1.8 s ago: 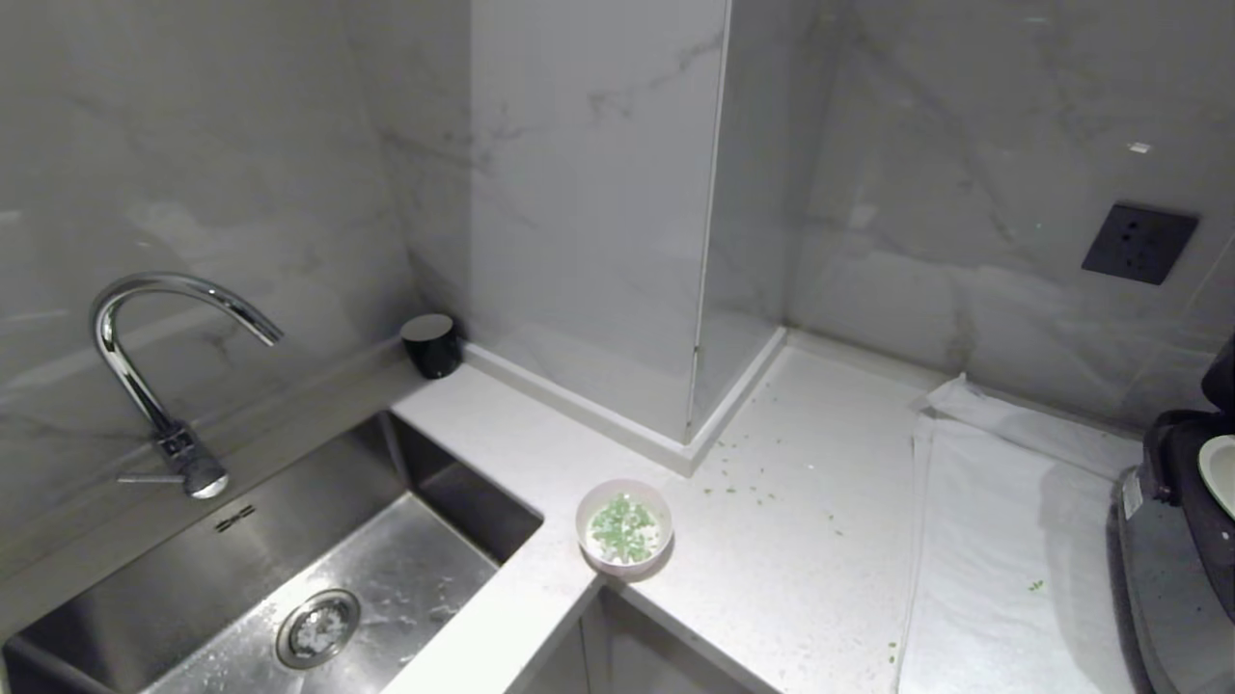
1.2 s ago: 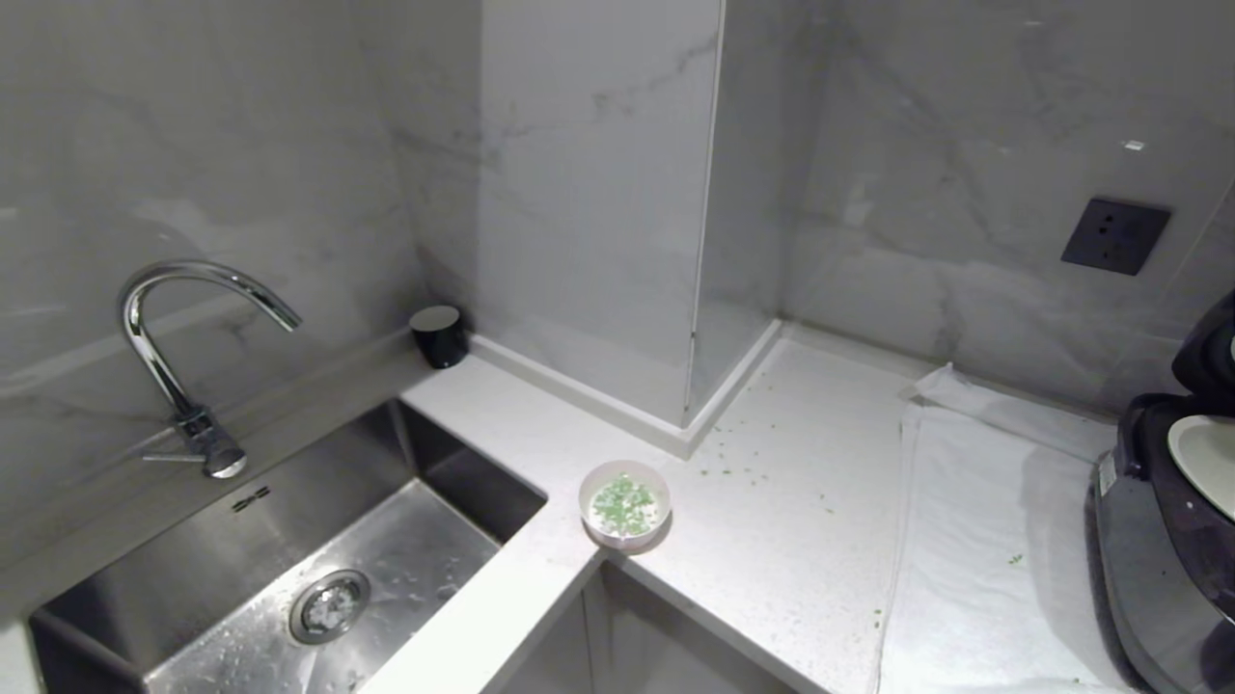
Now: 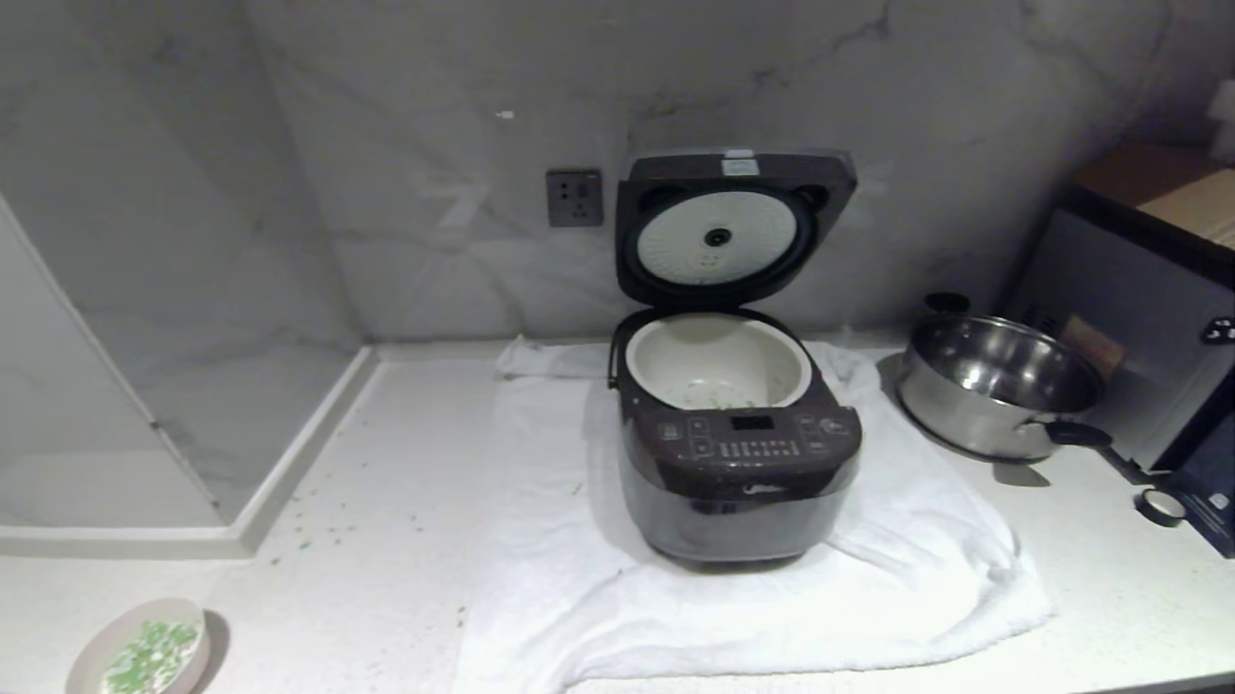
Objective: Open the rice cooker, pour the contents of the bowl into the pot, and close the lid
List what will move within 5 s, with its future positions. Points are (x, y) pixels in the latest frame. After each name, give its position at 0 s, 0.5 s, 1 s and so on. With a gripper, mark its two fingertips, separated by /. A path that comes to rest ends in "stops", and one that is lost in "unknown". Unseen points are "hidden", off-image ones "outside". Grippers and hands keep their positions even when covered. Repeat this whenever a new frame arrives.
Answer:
pink bowl: (141, 659) (109, 672) (102, 675) (102, 675) (106, 673) (136, 659) (166, 646) (255, 603) (260, 600) (203, 594) (152, 601)
brown rice cooker: (733, 376) (709, 376) (704, 376) (704, 376) (708, 376) (732, 375) (756, 374) (836, 382) (843, 384) (784, 388) (735, 391)

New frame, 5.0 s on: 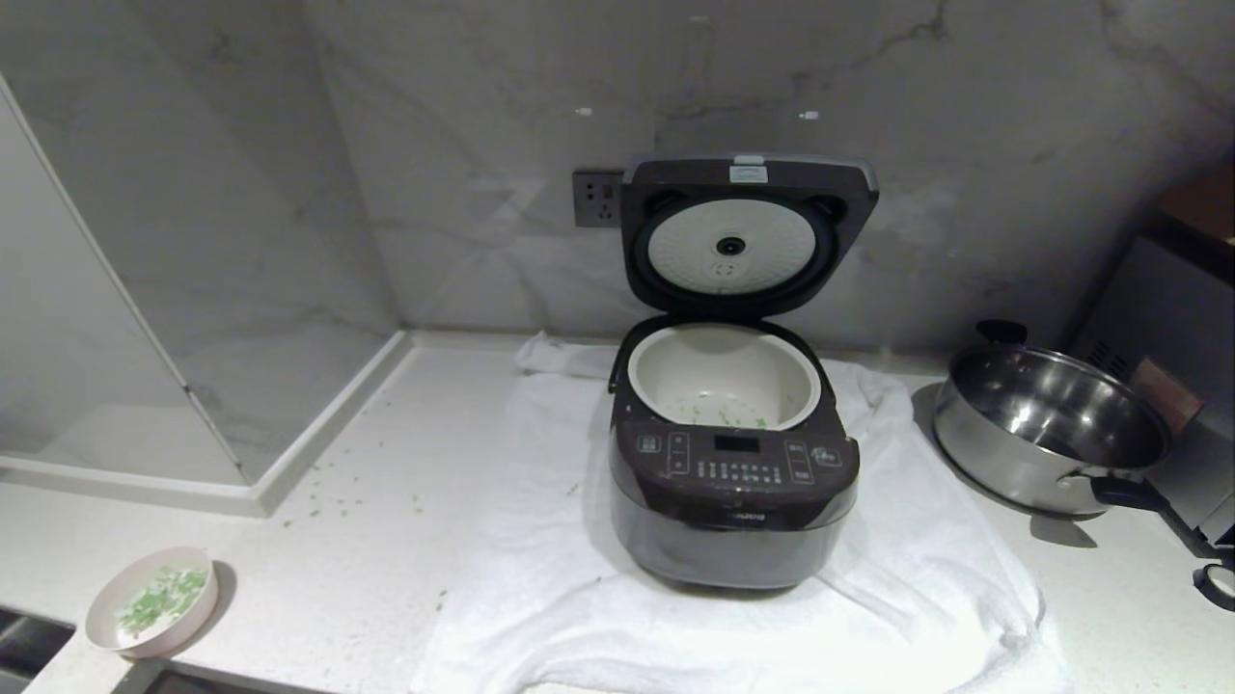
pink bowl: (152, 601) (102, 664) (91, 679) stops
brown rice cooker: (735, 391) (757, 445) (770, 463) stops
robot's left gripper: outside outside outside outside (7, 668)/(12, 669) outside outside outside outside/(4, 648) outside outside

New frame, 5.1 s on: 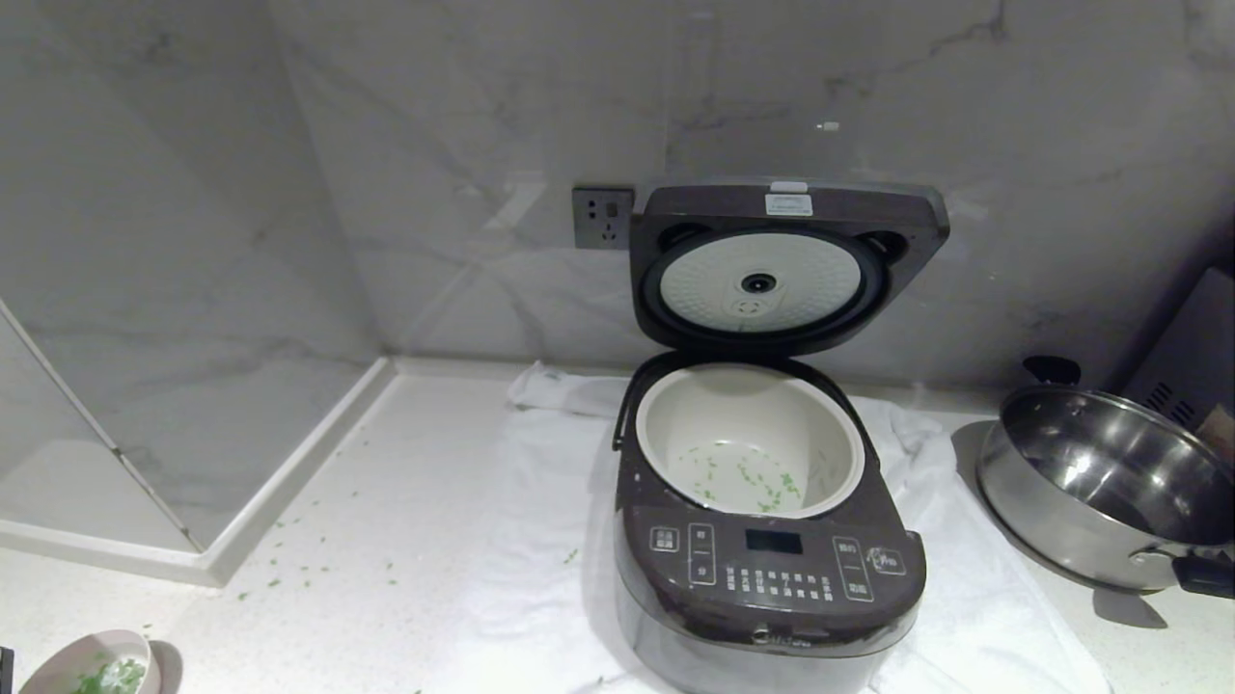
pink bowl: (91, 679) (91, 679) (91, 679) (91, 679) (91, 679) (91, 679) (91, 679) (91, 679) (111, 674) (137, 668) (161, 661)
robot's left gripper: outside outside outside/(49, 673) outside/(59, 661) outside/(74, 680) outside/(81, 692) outside outside outside outside outside

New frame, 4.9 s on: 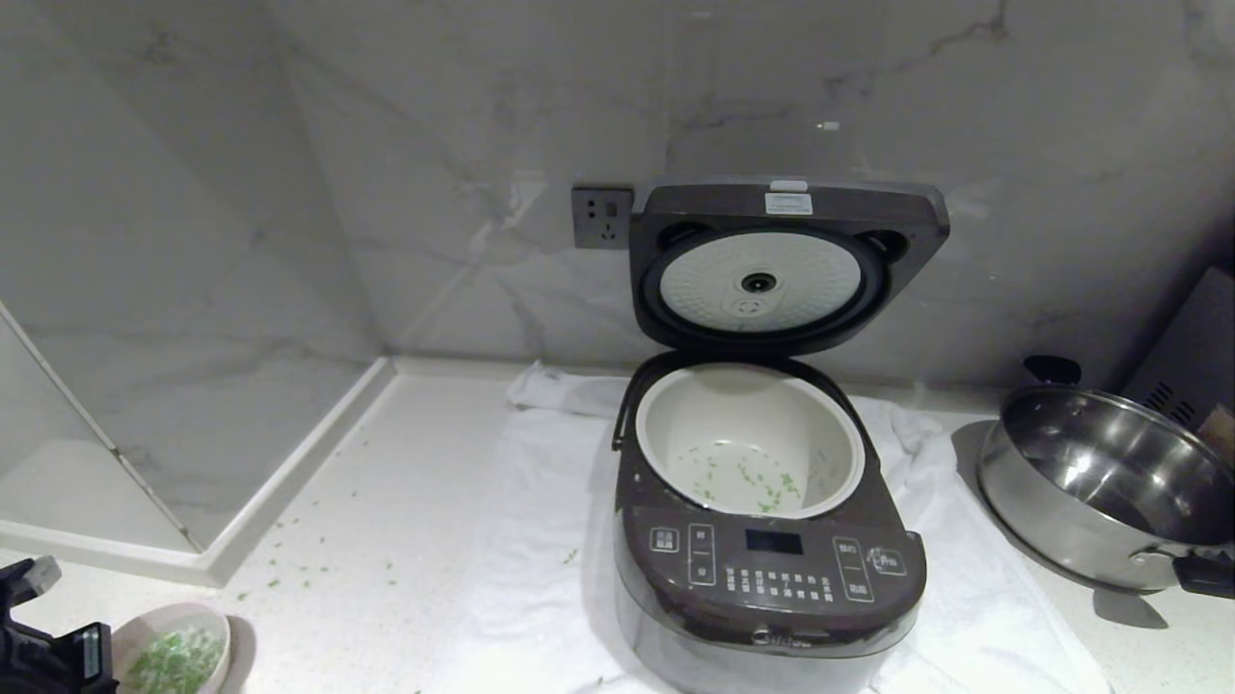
pink bowl: (160, 661) (168, 657) (172, 654) (188, 655) (209, 657) (226, 638) (273, 587) (308, 548) (336, 515) (357, 485) (378, 454)
robot's left gripper: outside (113, 691)/(117, 689) (117, 682)/(121, 681) (136, 687)/(139, 685) outside/(159, 692) (175, 664)/(178, 663) (231, 605)/(235, 603) (266, 564)/(269, 562) (293, 527)/(296, 525) (312, 498)/(315, 496) (333, 467)/(336, 465)

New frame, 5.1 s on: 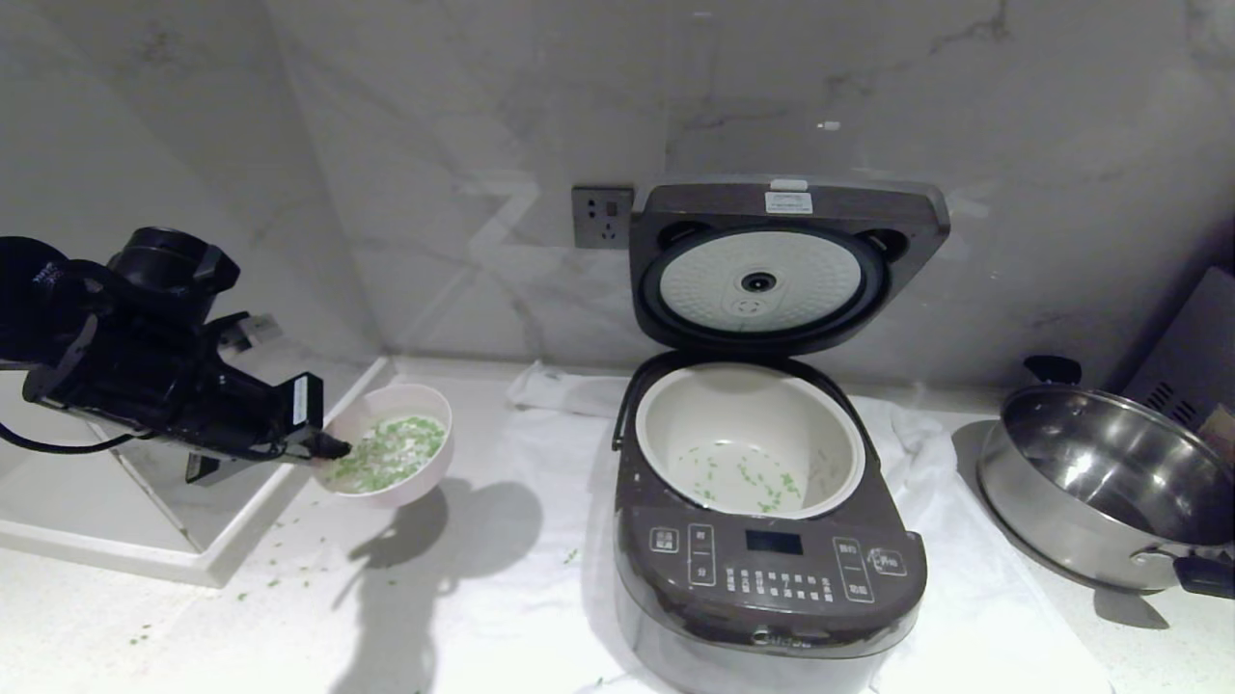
pink bowl: (384, 445) (427, 431) (479, 399) (537, 404) (596, 414) (641, 424) (670, 429) (695, 433) (717, 435) (739, 436) (752, 431)
robot's left gripper: (341, 459)/(344, 458) (383, 439)/(386, 438) (433, 406)/(436, 404) (488, 405)/(491, 405) (545, 413)/(548, 412) (590, 417)/(593, 417) (619, 435)/(622, 434) (643, 432)/(646, 432) (667, 439)/(671, 439) (686, 432)/(689, 431) (700, 417)/(703, 417)

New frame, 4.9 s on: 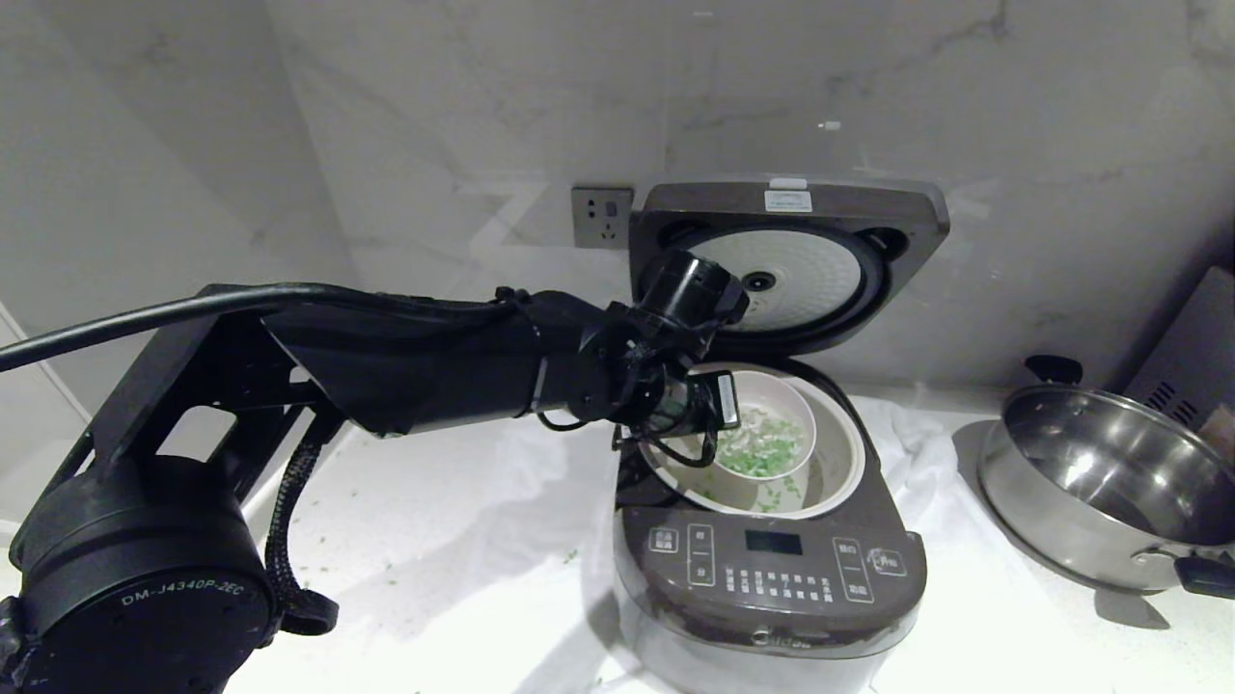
pink bowl: (753, 430) (769, 407) (796, 374) (801, 361) (802, 349) (807, 332) (811, 324) (804, 347) (794, 391) (790, 370) (772, 332)
robot's left gripper: (700, 417)/(703, 416) (718, 402)/(721, 402) (744, 370)/(747, 370) (760, 355)/(763, 355) (749, 347)/(751, 347) (759, 358)/(761, 357) (766, 365)/(768, 365) (758, 378)/(760, 378) (747, 396)/(749, 397) (740, 356)/(742, 357) (722, 319)/(725, 319)

